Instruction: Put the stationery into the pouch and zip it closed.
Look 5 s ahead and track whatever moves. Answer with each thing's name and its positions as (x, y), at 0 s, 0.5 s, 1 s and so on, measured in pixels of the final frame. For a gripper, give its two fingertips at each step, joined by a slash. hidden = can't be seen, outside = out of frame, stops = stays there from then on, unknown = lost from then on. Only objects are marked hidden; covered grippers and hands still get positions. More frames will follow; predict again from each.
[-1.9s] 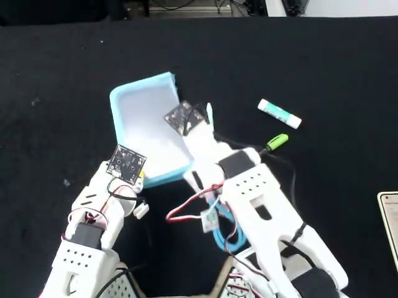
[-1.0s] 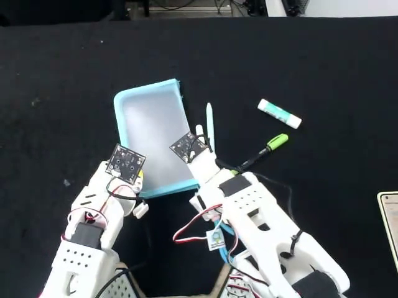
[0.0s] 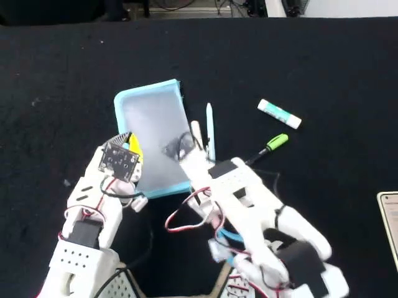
blue mesh zipper pouch: (157, 138) (159, 133) (145, 119) (135, 110) (139, 115) (131, 113) (130, 116) (127, 117) (124, 118) (120, 122) (115, 126)
left gripper: (129, 133)/(133, 135) (127, 147)/(133, 149) (133, 143)/(138, 146) (132, 141)/(138, 143) (116, 143)/(121, 144) (115, 144)/(125, 145) (90, 144)/(106, 145) (81, 147)/(97, 149) (73, 153)/(87, 155) (73, 163)/(85, 166) (93, 177)/(104, 186)
right gripper: (190, 175)/(200, 169) (190, 160)/(195, 156) (171, 157)/(176, 153) (154, 157)/(159, 153) (148, 167)/(152, 162) (143, 175)/(147, 171) (143, 185)/(148, 180) (144, 186)/(149, 181) (144, 186)/(149, 181) (142, 190)/(147, 186) (144, 191)/(148, 186)

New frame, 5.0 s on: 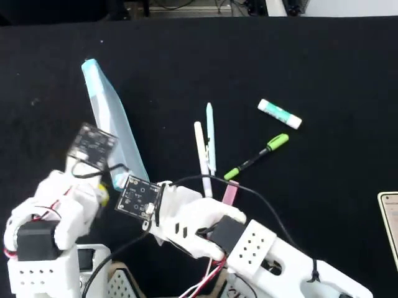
blue mesh zipper pouch: (115, 126) (115, 126) (115, 126) (115, 126) (115, 126) (114, 126) (116, 129) (120, 133) (123, 141) (127, 148) (134, 151)
left gripper: (93, 177)/(104, 186) (104, 168)/(124, 193) (104, 162)/(132, 186) (109, 160)/(136, 179) (115, 157)/(134, 173) (120, 158)/(130, 168) (124, 160)/(129, 166) (125, 161)/(130, 165) (115, 149)/(121, 153) (107, 141)/(113, 144) (107, 142)/(112, 145)
right gripper: (144, 191)/(148, 186) (144, 191)/(148, 186) (144, 191)/(148, 186) (144, 191)/(148, 186) (144, 191)/(148, 186) (143, 192)/(149, 185) (148, 193)/(159, 181) (157, 194)/(173, 175) (166, 184)/(181, 164) (170, 175)/(184, 158) (170, 169)/(180, 158)

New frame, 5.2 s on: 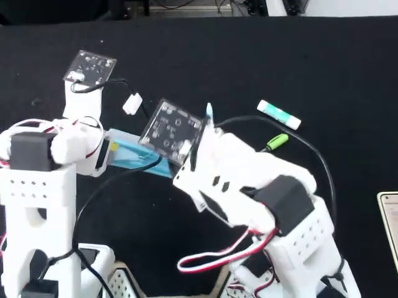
blue mesh zipper pouch: (137, 152) (137, 152) (138, 146) (124, 140) (124, 144) (121, 147) (113, 141) (140, 133) (143, 146) (137, 134) (137, 133)
left gripper: (107, 142)/(111, 146) (103, 140)/(108, 144) (99, 142)/(104, 145) (86, 136)/(90, 140) (87, 138)/(91, 142) (83, 139)/(87, 142) (74, 134)/(79, 138) (96, 133)/(101, 137) (102, 142)/(107, 146) (98, 142)/(103, 146) (98, 143)/(103, 146)
right gripper: (170, 166)/(178, 158) (176, 170)/(181, 165) (192, 165)/(197, 161) (190, 163)/(195, 158) (190, 165)/(197, 158) (196, 163)/(210, 152) (208, 155)/(232, 142) (229, 147)/(252, 140) (231, 147)/(254, 140) (232, 160)/(257, 158) (229, 174)/(255, 174)

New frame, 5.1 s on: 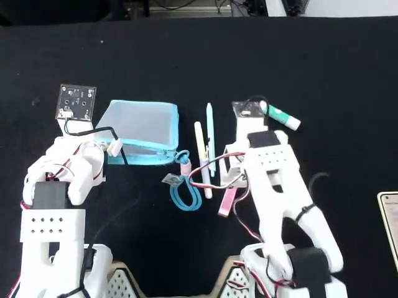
pink eraser: (228, 199) (228, 199) (228, 199) (228, 199) (229, 199) (234, 199) (251, 194) (252, 203) (252, 208) (250, 201) (216, 184)
right gripper: (229, 177)/(255, 178) (226, 184)/(252, 186) (225, 185)/(252, 187) (223, 189)/(249, 192) (222, 192)/(246, 195) (228, 194)/(244, 194) (243, 193)/(256, 186) (243, 203)/(255, 195) (243, 208)/(254, 199) (241, 201)/(252, 192) (205, 183)/(217, 173)

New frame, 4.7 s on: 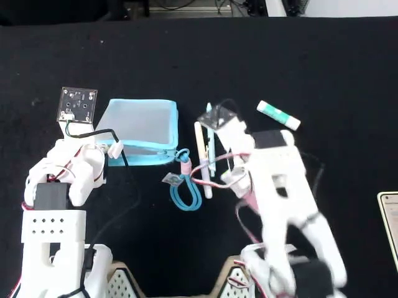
pink eraser: (249, 196) (194, 176) (140, 155) (134, 146) (141, 141) (150, 153) (146, 168) (139, 159) (134, 128) (134, 112) (134, 109)
right gripper: (239, 196)/(251, 187) (182, 175)/(194, 163) (125, 154)/(137, 140) (120, 146)/(132, 133) (128, 141)/(140, 129) (142, 153)/(154, 142) (147, 180)/(157, 166) (136, 169)/(148, 156) (136, 167)/(153, 149) (183, 142)/(203, 125) (222, 123)/(243, 108)

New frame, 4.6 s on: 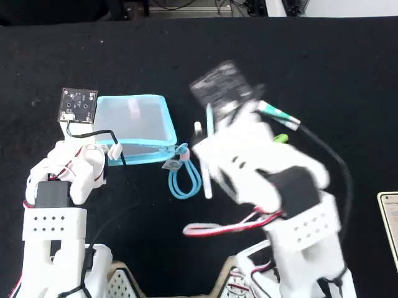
green and white glue stick: (279, 115) (279, 115) (279, 115) hidden hidden hidden (295, 136) (318, 180) (326, 204) (324, 208) (323, 206)
right gripper: (194, 135)/(215, 120) (229, 120)/(250, 105) (264, 106)/(286, 91) (268, 119)/(284, 102) (269, 120)/(282, 105) (272, 115)/(285, 107) (290, 132)/(303, 133) (314, 171)/(326, 178) (323, 194)/(335, 202) (322, 198)/(333, 206) (320, 197)/(332, 204)

